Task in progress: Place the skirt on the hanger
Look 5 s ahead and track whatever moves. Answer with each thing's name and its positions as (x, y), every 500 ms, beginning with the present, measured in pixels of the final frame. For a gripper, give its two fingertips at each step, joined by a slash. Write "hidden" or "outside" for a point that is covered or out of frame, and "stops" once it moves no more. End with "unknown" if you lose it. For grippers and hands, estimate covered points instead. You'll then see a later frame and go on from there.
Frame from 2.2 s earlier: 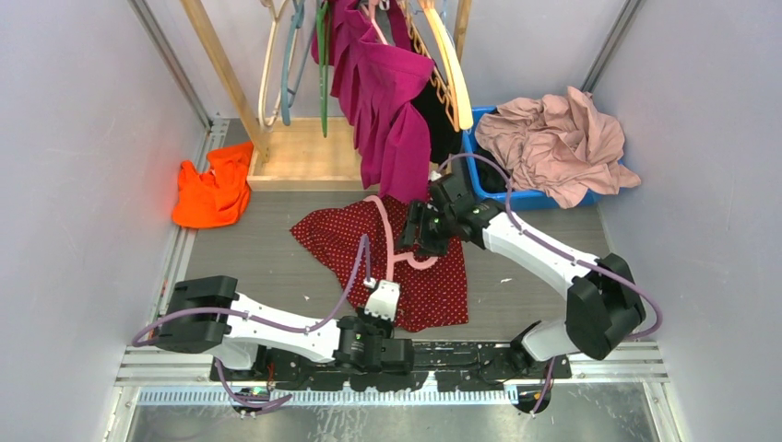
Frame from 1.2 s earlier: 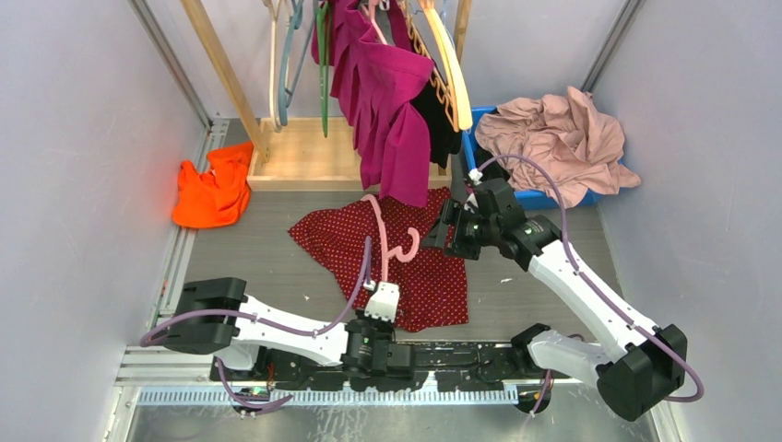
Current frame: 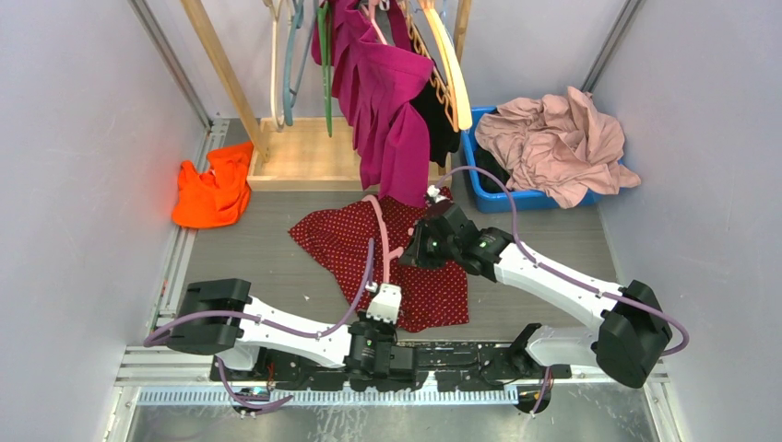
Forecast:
pink plastic hanger: (391, 269) (392, 269) (392, 269) (392, 269) (392, 267) (394, 267) (397, 269) (400, 271) (404, 273) (410, 274) (423, 269)
robot's left gripper: (379, 326)/(382, 327) (377, 330)/(389, 332) (331, 323)/(347, 322) (339, 300)/(363, 294) (353, 302)/(363, 299) (347, 296)/(348, 296) (329, 296)/(331, 296) (318, 306)/(352, 301) (342, 303)/(353, 301) (341, 300)/(341, 300) (331, 307)/(331, 307)
robot's right gripper: (402, 260)/(404, 261) (404, 260)/(406, 261) (404, 260)/(407, 260) (404, 260)/(407, 260) (404, 260)/(407, 260) (407, 260)/(409, 260) (411, 262)/(413, 262) (412, 263)/(415, 263) (415, 265)/(418, 265) (421, 264)/(424, 264) (431, 253)/(434, 253)

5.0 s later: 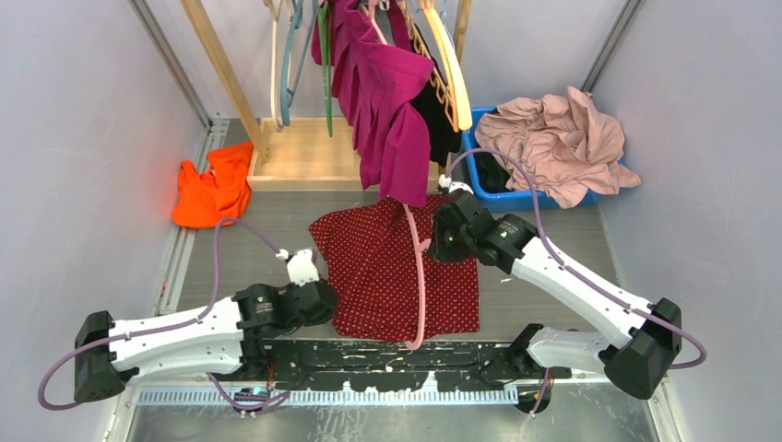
red polka-dot skirt: (396, 267) (397, 270) (398, 273) (396, 278) (392, 283) (388, 293) (378, 302) (364, 306) (357, 306) (349, 301) (341, 295)
pink plastic hanger: (423, 269) (424, 268) (424, 267) (417, 268) (406, 267) (395, 275) (383, 281) (370, 284) (364, 284) (358, 275) (355, 260)
robot's left gripper: (331, 306)/(331, 306) (336, 316)/(336, 316) (336, 327)/(341, 327) (343, 296)/(355, 296) (366, 276)/(382, 276) (355, 266)/(386, 256) (346, 265)/(376, 249) (346, 256)/(364, 244) (352, 247)/(356, 242) (349, 243)/(352, 239) (343, 228)/(346, 225)
robot's right gripper: (431, 253)/(434, 253) (431, 252)/(434, 252) (431, 251)/(434, 251) (424, 258)/(427, 258) (413, 256)/(416, 255) (404, 270)/(407, 269) (392, 278)/(395, 276) (381, 282)/(384, 280) (377, 281)/(380, 279) (374, 273)/(391, 262) (413, 277)/(425, 268)

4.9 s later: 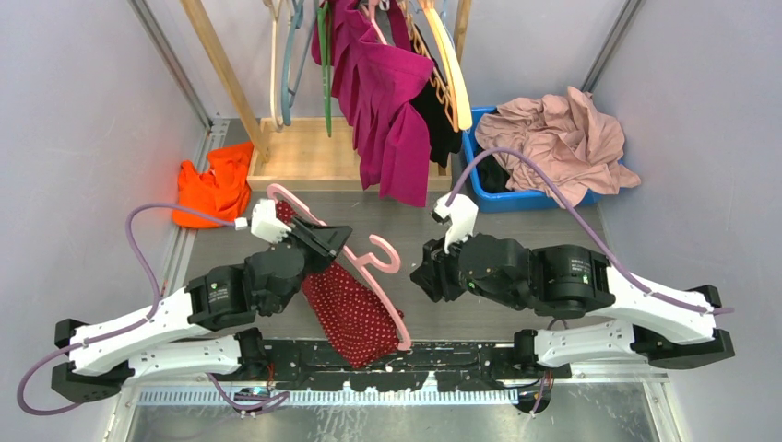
red polka-dot skirt: (341, 297) (340, 286) (340, 283) (339, 282) (337, 279) (346, 279) (351, 273) (381, 282) (391, 238) (375, 183) (348, 145)
pink plastic hanger: (356, 261) (351, 255) (349, 254) (347, 253) (344, 249) (349, 240) (352, 223) (380, 230) (394, 197) (375, 138) (357, 97)
robot's left gripper: (344, 230)/(347, 226) (337, 223)/(340, 219) (337, 222)/(340, 219) (336, 222)/(339, 218) (331, 220)/(334, 216) (318, 218)/(326, 207) (279, 222)/(295, 210) (261, 242)/(290, 226) (279, 254)/(312, 244) (282, 263)/(315, 255) (273, 267)/(306, 259)
robot's right gripper: (412, 275)/(424, 266) (400, 295)/(413, 281) (379, 295)/(392, 280) (372, 290)/(384, 277) (366, 280)/(370, 276) (372, 275)/(373, 274) (371, 251)/(373, 249) (397, 258)/(399, 256) (409, 220)/(412, 219) (375, 162)/(377, 162) (358, 129)/(360, 129)

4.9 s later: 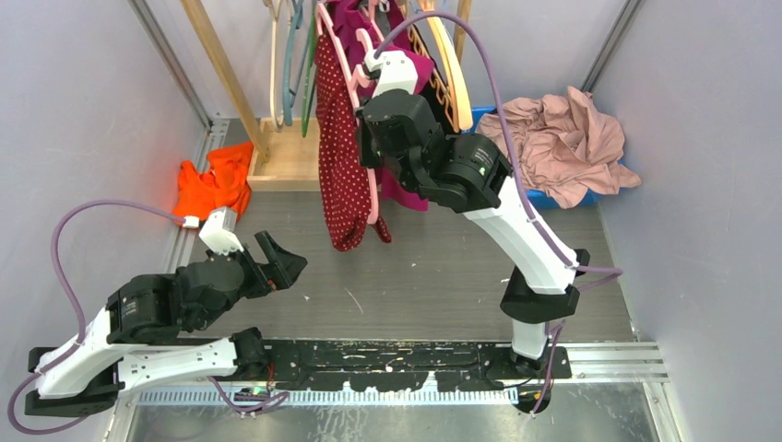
red polka-dot skirt: (348, 149) (348, 119) (340, 101) (334, 100) (353, 113) (362, 115) (361, 117) (364, 116) (366, 118) stops
pink plastic hanger: (357, 100) (355, 74) (347, 57) (348, 55) (362, 66) (375, 65) (376, 65) (376, 65) (378, 66) stops
magenta garment: (385, 93) (386, 93) (386, 93) (385, 96) (398, 94) (403, 93) stops
cream hanger: (276, 59) (276, 59) (277, 59) (285, 57) (291, 50) (290, 45) (292, 44) (295, 44) (296, 44) (297, 44) (296, 50)
blue-grey hanger: (292, 55) (292, 55) (294, 55) (313, 51) (317, 50) (313, 45) (315, 44) stops
green hanger: (310, 63) (316, 63) (314, 63) (325, 64) (330, 64) stops
robot's left gripper: (273, 267)/(306, 259) (270, 269)/(303, 262) (274, 269)/(309, 262) (298, 249)/(329, 241) (315, 210)/(327, 205) (319, 172)/(337, 163) (323, 171)/(341, 164) (327, 157)/(347, 150) (333, 161)/(353, 156) (334, 162)/(354, 159) (340, 171)/(359, 169)
robot's right gripper: (360, 134)/(362, 134) (362, 99)/(364, 99) (351, 83)/(353, 82) (345, 85)/(347, 85) (359, 90)/(362, 89) (373, 90)/(376, 90) (373, 92)/(375, 92) (375, 91)/(377, 91) (378, 93)/(380, 92) stops

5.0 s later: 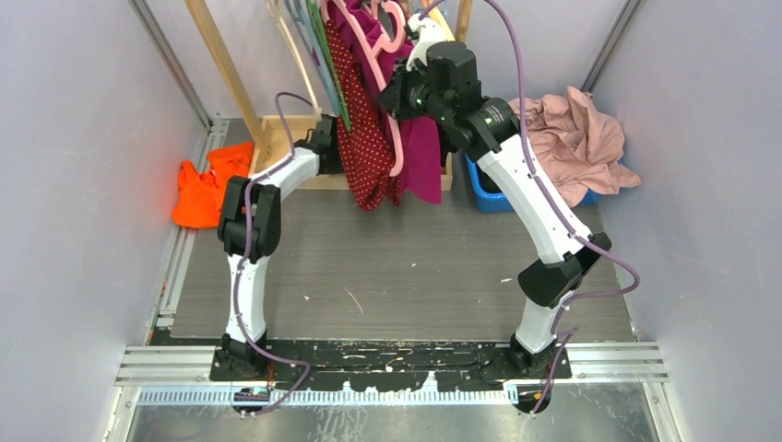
red polka-dot skirt: (368, 123) (370, 126) (368, 125) (370, 130) (369, 137) (377, 151) (380, 153) (379, 151) (377, 155) (368, 141) (342, 142)
pink plastic hanger: (381, 70) (381, 73) (378, 71) (372, 73) (375, 79) (380, 90) (384, 93) (385, 91) (382, 92) (369, 86) (338, 87)
wooden clothes rack: (337, 73) (337, 88) (342, 109) (344, 123) (342, 127) (343, 135) (343, 138) (343, 138) (342, 137) (330, 128) (316, 125)
magenta garment: (406, 96) (409, 100) (421, 113) (424, 127) (420, 131) (434, 136) (440, 133) (439, 128) (436, 136) (421, 132) (388, 139)
cream hanger: (296, 51) (291, 64) (297, 85) (306, 108) (309, 111) (311, 122) (312, 129) (312, 132) (311, 128) (295, 109) (263, 105)
blue-grey hanger: (318, 50) (319, 63) (326, 83) (338, 102) (338, 105) (343, 113) (341, 118) (339, 118) (349, 112) (330, 101) (292, 100)
green hanger: (332, 61) (335, 75) (346, 96) (354, 114) (361, 117) (357, 126) (362, 127) (370, 124) (367, 124) (348, 116) (311, 115)
light wooden hanger: (457, 62) (464, 65) (476, 71) (478, 73) (475, 76) (481, 77) (483, 75) (483, 73) (486, 78) (472, 80) (442, 94)
black garment: (442, 125) (448, 127) hidden hidden hidden (489, 149) hidden hidden (484, 142) (469, 146) (430, 156)
robot's left gripper: (341, 172)/(359, 171) (350, 184)/(368, 182) (367, 199)/(386, 198) (372, 207)/(391, 208) (360, 216)/(381, 216) (342, 231)/(366, 231) (323, 255)/(348, 256) (293, 252)/(316, 249) (273, 250)/(292, 246) (267, 227)/(283, 223) (259, 208)/(276, 201)
robot's right gripper: (380, 97)/(382, 97) (381, 101)/(383, 100) (373, 94)/(375, 94) (366, 95)/(368, 94) (356, 97)/(367, 95) (379, 103)/(397, 98) (408, 141)/(426, 136) (452, 160)/(471, 155) (480, 195)/(499, 190) (491, 208)/(511, 204) (492, 216)/(515, 213)

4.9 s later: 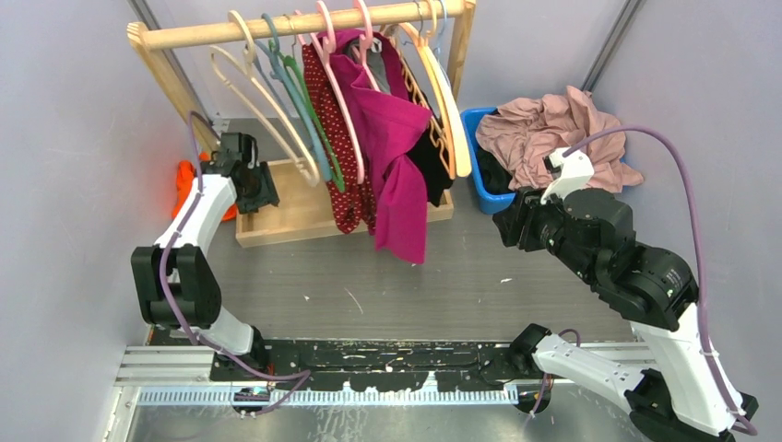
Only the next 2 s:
cream hanger: (263, 105) (264, 104) (250, 107) (247, 107) (258, 110)
blue-grey hanger: (292, 100) (288, 99) (260, 100) (273, 99) (280, 100)
green hanger: (310, 115) (312, 113) (291, 111) (306, 112) (302, 112)
robot's left gripper: (258, 209)/(274, 203) (255, 212)/(285, 198) (254, 242)/(284, 225) (240, 249)/(272, 233) (241, 243)/(274, 230)
robot's right gripper: (493, 215)/(514, 212) (472, 223)/(514, 220) (472, 233)/(512, 235) (504, 223)/(542, 237) (490, 219)/(527, 231)

